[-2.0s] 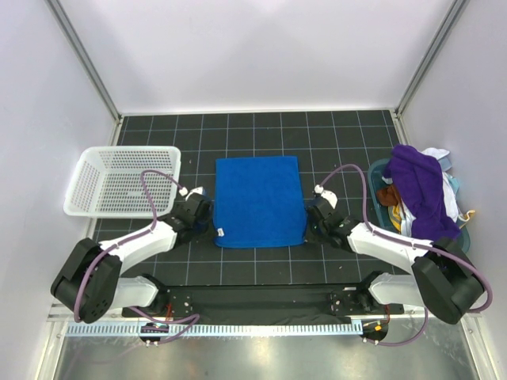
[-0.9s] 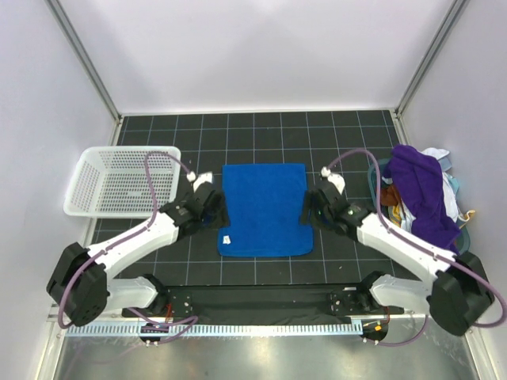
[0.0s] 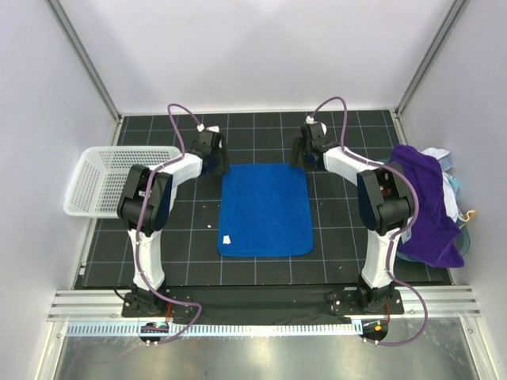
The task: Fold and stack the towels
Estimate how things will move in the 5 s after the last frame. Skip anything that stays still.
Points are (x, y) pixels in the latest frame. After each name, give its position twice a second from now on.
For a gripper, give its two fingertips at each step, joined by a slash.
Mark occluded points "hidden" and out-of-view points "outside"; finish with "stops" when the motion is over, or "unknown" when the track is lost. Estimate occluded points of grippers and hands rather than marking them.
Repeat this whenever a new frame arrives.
blue towel: (265, 211) (265, 211) (265, 211) (265, 211) (265, 211) (265, 211) (265, 211) (265, 211) (265, 210) (265, 205) (264, 197)
robot's left gripper: (216, 172)/(228, 170) (220, 167)/(229, 166) (223, 166)/(229, 166) (225, 165)/(227, 165) (227, 165)/(228, 165) (227, 164)/(228, 164) (227, 164)/(228, 164) (227, 164)/(228, 164) (228, 164)/(228, 164) (230, 157)/(230, 157) (226, 145)/(226, 145)
robot's right gripper: (292, 165)/(308, 168) (294, 166)/(306, 168) (295, 164)/(305, 166) (296, 163)/(305, 165) (300, 164)/(309, 166) (299, 166)/(307, 167) (298, 165)/(305, 166) (299, 166)/(306, 167) (300, 167)/(302, 167) (303, 162)/(304, 162) (304, 150)/(305, 150)

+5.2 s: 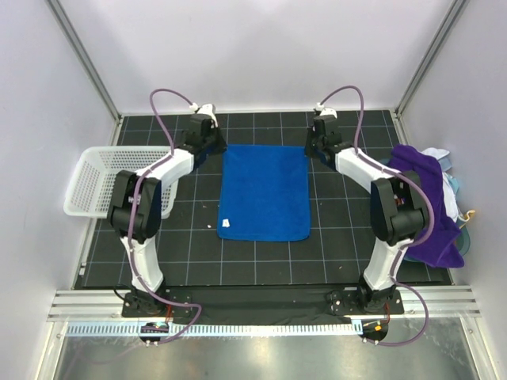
blue towel: (264, 194) (264, 203) (264, 209) (264, 212) (264, 213) (264, 214) stops
robot's left gripper: (225, 144)/(225, 144) (223, 165)/(223, 165) (223, 186)/(223, 186) (221, 192)/(221, 192) (220, 203)/(220, 203) (220, 206)/(220, 206) (220, 212)/(220, 212) (218, 221)/(223, 219) (220, 205)/(225, 203) (224, 232)/(227, 231) (223, 220)/(227, 219)
robot's right gripper: (307, 149)/(307, 149) (309, 172)/(310, 172) (305, 198)/(306, 198) (308, 205)/(309, 205) (308, 209)/(309, 209) (309, 216)/(310, 216) (311, 220)/(312, 220) (309, 225)/(318, 228) (302, 218)/(311, 219) (305, 234)/(309, 235) (307, 233)/(311, 234)

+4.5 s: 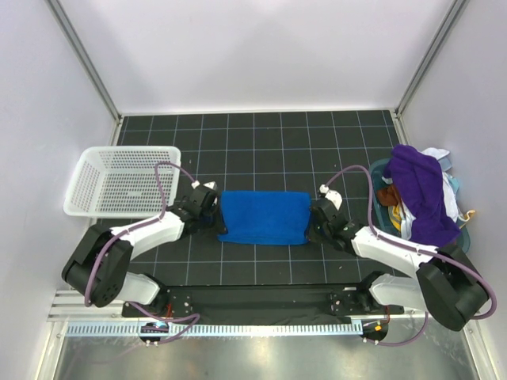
robot's left gripper: (224, 231)/(227, 231) (222, 216)/(228, 215) (211, 210)/(227, 208) (210, 195)/(227, 192) (188, 189)/(207, 187) (185, 191)/(204, 189) (183, 187)/(202, 185) (179, 184)/(199, 182) (187, 190)/(207, 187) (199, 199)/(219, 196) (207, 189)/(225, 185)
robot's right gripper: (305, 234)/(309, 234) (306, 232)/(311, 233) (297, 214)/(303, 215) (263, 200)/(270, 200) (217, 214)/(230, 212) (219, 215)/(234, 212) (218, 215)/(233, 213) (226, 214)/(231, 213) (227, 211)/(231, 211) (222, 207)/(234, 207) (235, 195)/(248, 197)

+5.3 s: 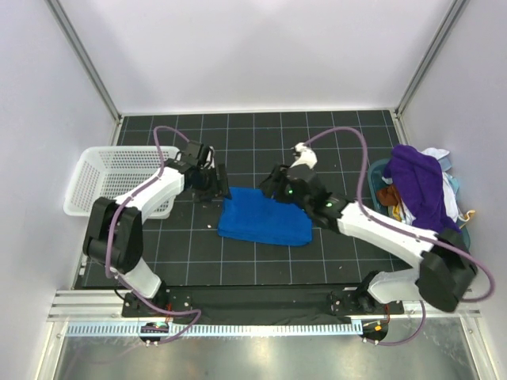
blue towel: (265, 217) (265, 217) (264, 216) (260, 215) (249, 211) (216, 200) (181, 189) (163, 179) (147, 182) (137, 186) (134, 188)
robot's left gripper: (213, 202)/(231, 198) (224, 214)/(241, 211) (230, 211)/(238, 210) (231, 208)/(231, 208) (218, 200)/(218, 200) (200, 182)/(200, 182) (152, 170)/(152, 170) (131, 162)/(131, 162) (120, 175)/(120, 175) (110, 180)/(110, 180) (99, 176)/(111, 174)
robot's right gripper: (260, 186)/(273, 189) (284, 182)/(298, 185) (291, 183)/(305, 186) (289, 186)/(304, 187) (288, 186)/(303, 187) (288, 184)/(303, 184) (285, 187)/(299, 187) (283, 189)/(296, 189) stops

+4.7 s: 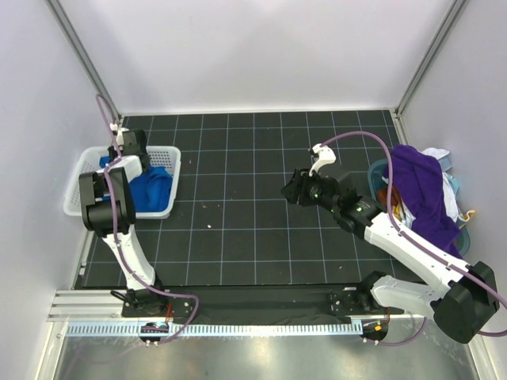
robot's left gripper: (108, 176)/(110, 176) (96, 176)/(109, 173) (127, 178)/(134, 175) (150, 181)/(155, 178) (162, 180)/(166, 178) (164, 176)/(168, 173) (172, 161)/(177, 157) (235, 189)/(243, 189) (230, 199)/(239, 202) (229, 210)/(238, 213) (231, 212)/(239, 214)
robot's right gripper: (282, 191)/(294, 190) (282, 191)/(294, 190) (283, 190)/(296, 189) (284, 190)/(297, 189) (284, 189)/(297, 188) (285, 189)/(298, 188) (287, 190)/(301, 189) (347, 152)/(367, 160) (402, 173)/(424, 190) (412, 174)/(432, 190) (419, 180)/(428, 189)

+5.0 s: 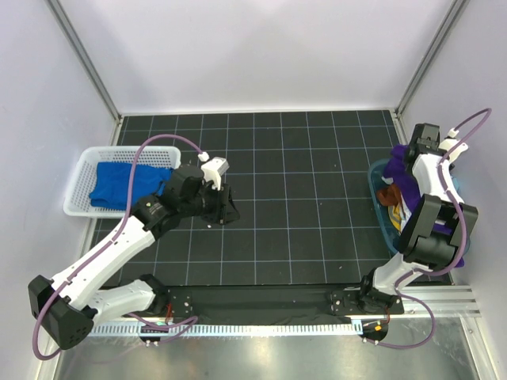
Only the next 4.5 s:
purple towel: (426, 207) (425, 205) (407, 192) (275, 161) (269, 216) stops
robot's left gripper: (231, 212)/(239, 214) (231, 212)/(240, 215) (230, 211)/(239, 213) (218, 197)/(227, 197) (222, 196)/(231, 194) (241, 170)/(250, 168) (245, 166)/(253, 164) (248, 166)/(256, 165) (249, 168)/(252, 168) (250, 169)/(250, 169)
robot's right gripper: (420, 181)/(427, 187) (424, 172)/(424, 173) (386, 136)/(387, 137) (282, 163)/(283, 163) (286, 236)/(296, 235) (281, 195)/(293, 196) (264, 175)/(273, 177) (258, 175)/(266, 177) (253, 173)/(263, 175) (252, 177)/(262, 179)

